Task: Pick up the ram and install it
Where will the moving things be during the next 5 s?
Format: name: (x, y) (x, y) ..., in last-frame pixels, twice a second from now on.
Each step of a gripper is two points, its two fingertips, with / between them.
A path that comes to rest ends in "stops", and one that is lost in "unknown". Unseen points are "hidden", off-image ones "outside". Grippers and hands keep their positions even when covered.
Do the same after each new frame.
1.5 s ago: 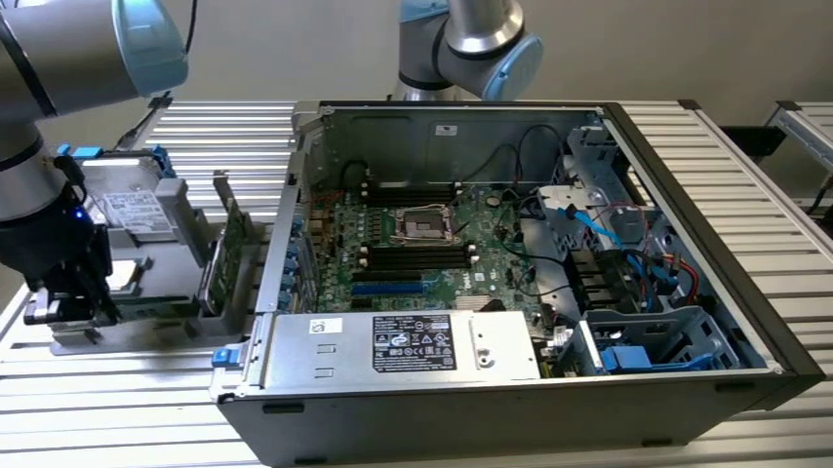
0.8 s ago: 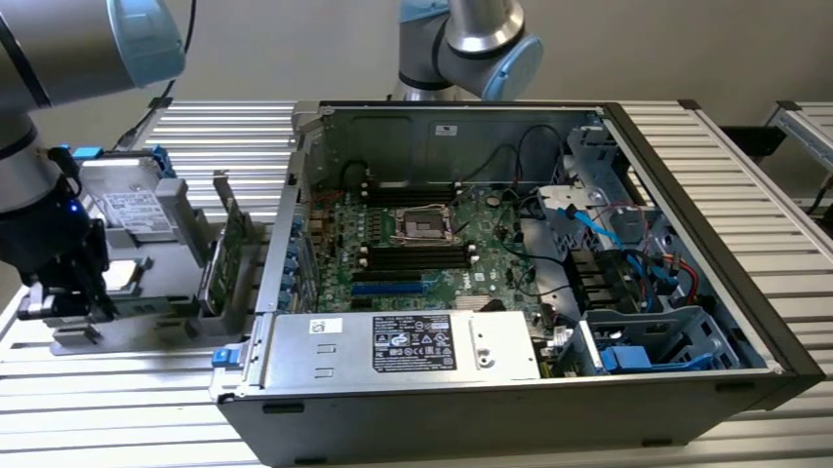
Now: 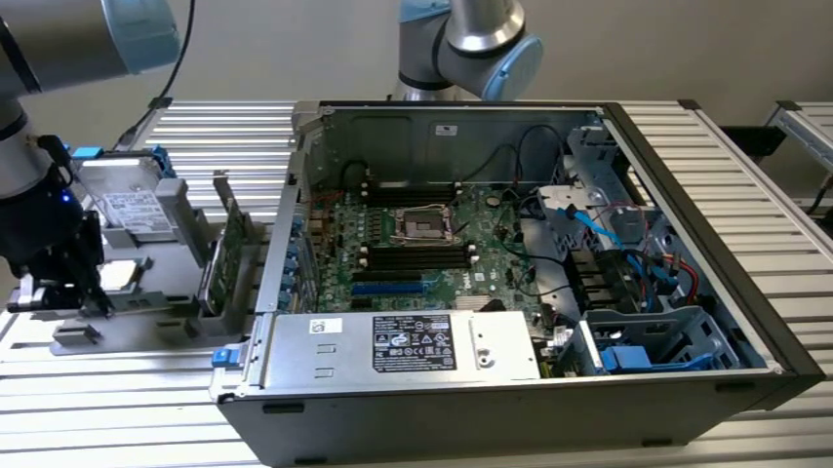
green RAM stick: (100, 306) (95, 299) (89, 292) (83, 285) (78, 278) (78, 274) (81, 272) (85, 269) (88, 266) (94, 263) (101, 259)
gripper: (98, 307)/(96, 311) (91, 300)/(89, 304) (84, 291)/(81, 295) (77, 283)/(74, 287) (73, 278)/(70, 283) (73, 276)/(70, 280) (76, 273)/(74, 277) (80, 269)/(77, 274) (83, 266)/(81, 271) (87, 263)/(85, 268) (95, 260)/(93, 264)

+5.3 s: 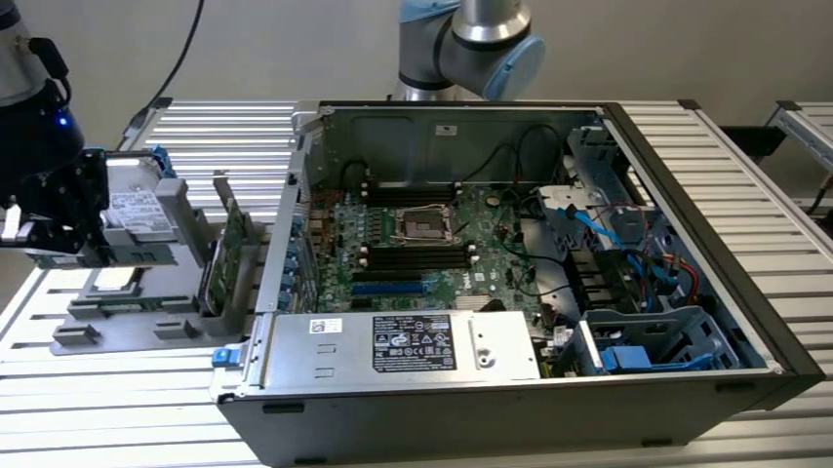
green RAM stick: (104, 257) (111, 252) (116, 248) (122, 242) (128, 237) (134, 230) (139, 225) (145, 221) (152, 217) (161, 213) (168, 209)
gripper: (100, 258)/(97, 262) (106, 254)/(104, 258) (113, 248)/(110, 253) (119, 243)/(117, 247) (125, 237)/(122, 242) (130, 232)/(128, 236) (136, 226)/(134, 230) (143, 222)/(140, 226) (151, 218)/(149, 222) (159, 214)/(157, 218) (168, 210)/(165, 214)

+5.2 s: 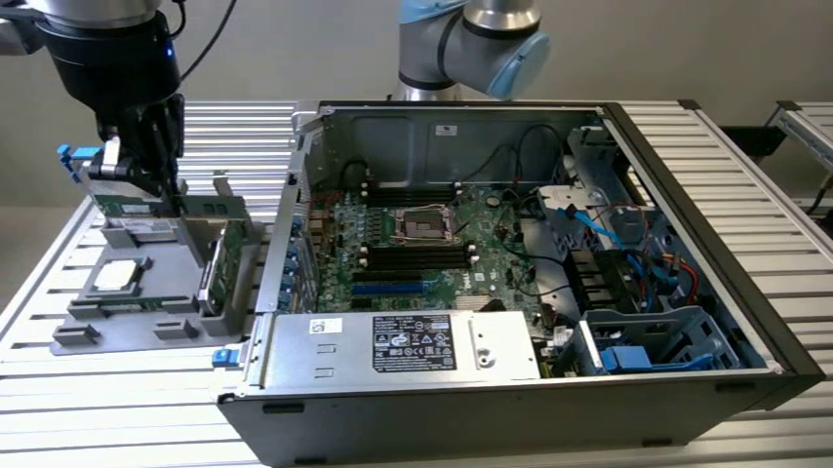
green RAM stick: (171, 207) (178, 202) (185, 197) (192, 192) (199, 187) (207, 183) (216, 181) (221, 181) (243, 180) (269, 179) (295, 178)
gripper: (170, 208)/(168, 212) (177, 203)/(175, 207) (184, 198)/(182, 202) (191, 193)/(189, 197) (198, 188)/(197, 192) (206, 184)/(205, 188) (213, 182)/(211, 186) (223, 182)/(221, 186) (247, 182)/(245, 185) (270, 181)/(269, 185) (294, 181)/(293, 184)

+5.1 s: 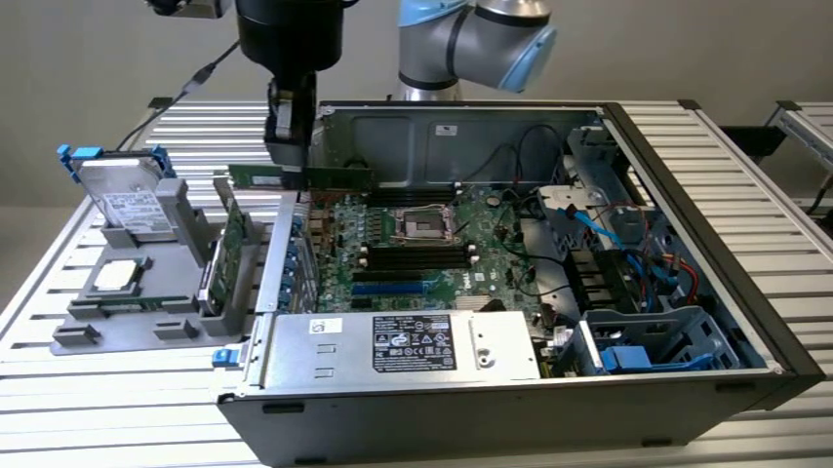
green RAM stick: (301, 178) (322, 178) (351, 179) (380, 180) (402, 181) (421, 180) (433, 175) stops
gripper: (299, 181)/(298, 184) (323, 181)/(322, 184) (346, 182)/(345, 185) (375, 183)/(375, 186) (397, 182)/(397, 186) (418, 182)/(419, 186) (428, 178)/(428, 181) stops

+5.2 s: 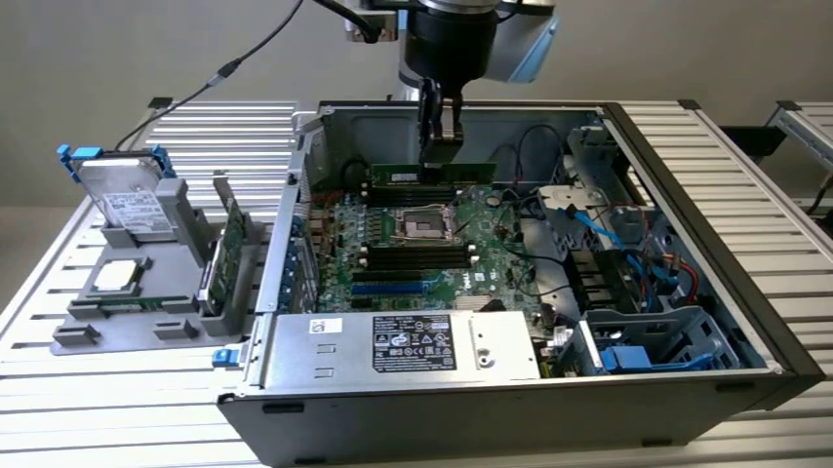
green RAM stick: (433, 174) (429, 176) (427, 179) (426, 185) (425, 191) (424, 198) (423, 203) (422, 208) (422, 214) (421, 219) (420, 224)
gripper: (427, 176)/(428, 180) (427, 176)/(428, 180) (414, 182)/(414, 185) (405, 188)/(405, 191) (417, 193)/(417, 196) (420, 199)/(420, 202) (418, 204)/(418, 208) (417, 210)/(417, 213) (416, 215)/(416, 218) (416, 219)/(416, 223) (416, 224)/(416, 227)

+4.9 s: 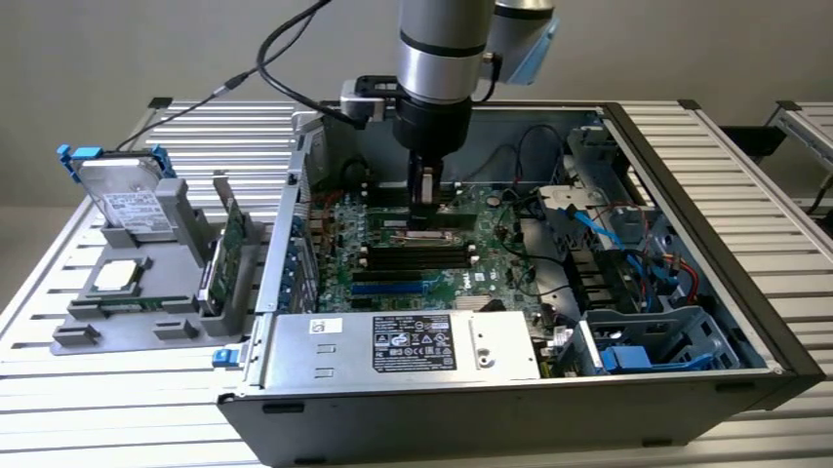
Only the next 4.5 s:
green RAM stick: (420, 224) (420, 227) (420, 233) (419, 237) (419, 242) (418, 246) stops
gripper: (416, 223)/(416, 226) (415, 227)/(415, 230) (415, 232)/(415, 235) (415, 236)/(415, 240) (414, 241)/(414, 244) (413, 246)/(414, 249) stops

